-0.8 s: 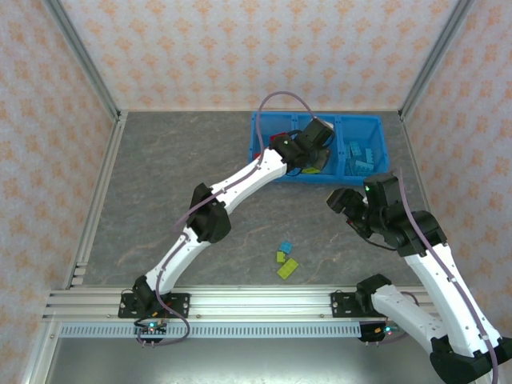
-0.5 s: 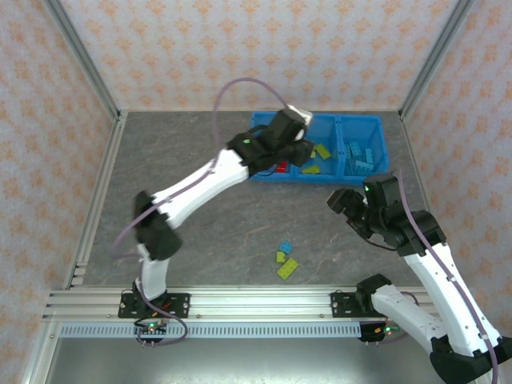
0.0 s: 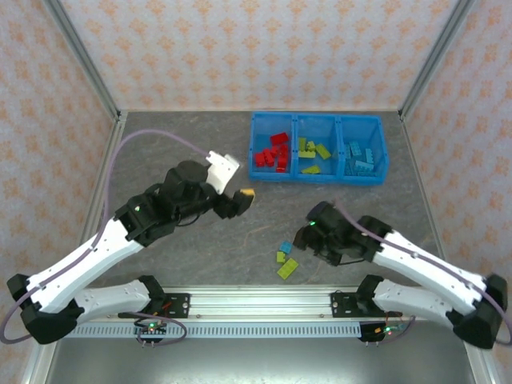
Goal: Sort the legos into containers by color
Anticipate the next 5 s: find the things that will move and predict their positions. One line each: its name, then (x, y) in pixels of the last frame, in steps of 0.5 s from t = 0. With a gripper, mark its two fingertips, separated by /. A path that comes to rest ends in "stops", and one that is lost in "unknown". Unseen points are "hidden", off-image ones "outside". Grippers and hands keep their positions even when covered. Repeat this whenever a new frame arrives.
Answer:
long green lego brick: (287, 268) (287, 268) (292, 271) (304, 264) (314, 213) (320, 152) stops
small green lego brick: (281, 257) hidden hidden (282, 256) (282, 256) (282, 256) (282, 256) (282, 256) (282, 256) (282, 256) (292, 218)
robot's left gripper: (232, 174)/(251, 190) (227, 191)/(247, 219) (230, 194)/(249, 222) (235, 210)/(247, 241) (240, 212)/(252, 243) (232, 208)/(250, 233) (228, 206)/(248, 229) (229, 203)/(250, 226) (226, 209)/(246, 233) (226, 224)/(242, 250) (230, 219)/(246, 245)
robot's right gripper: (299, 243)/(318, 253) (266, 266)/(296, 269) (280, 268)/(301, 271) (302, 266)/(309, 268) (320, 199)/(326, 202) (318, 148)/(329, 152) (324, 151)/(339, 158) (290, 231)/(308, 237) (269, 252)/(288, 254) (280, 256)/(286, 257) (302, 203)/(307, 204)

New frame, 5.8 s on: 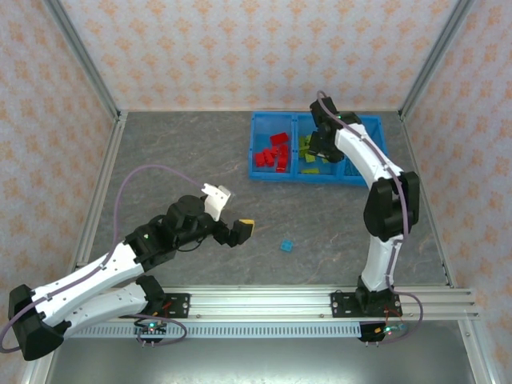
small blue lego brick: (286, 246) (286, 246) (286, 246) (287, 245) (299, 232) (324, 201) (350, 170) (360, 158) stops
robot's left gripper: (230, 204)/(252, 221) (232, 204)/(256, 222) (236, 204)/(258, 223) (236, 205)/(258, 224) (255, 228)/(270, 252) (258, 215)/(275, 241) (234, 199)/(258, 221) (193, 192)/(224, 204) (158, 185)/(190, 189) (161, 187)/(189, 189) (156, 179)/(183, 178)
robot's right gripper: (317, 153)/(329, 156) (312, 199)/(327, 206) (278, 239)/(298, 244) (285, 248)/(296, 250) (291, 236)/(298, 238) (340, 195)/(346, 200) (363, 154)/(367, 159) (366, 154)/(379, 168) (373, 193)/(394, 208) (359, 180)/(383, 192) (351, 178)/(376, 187)

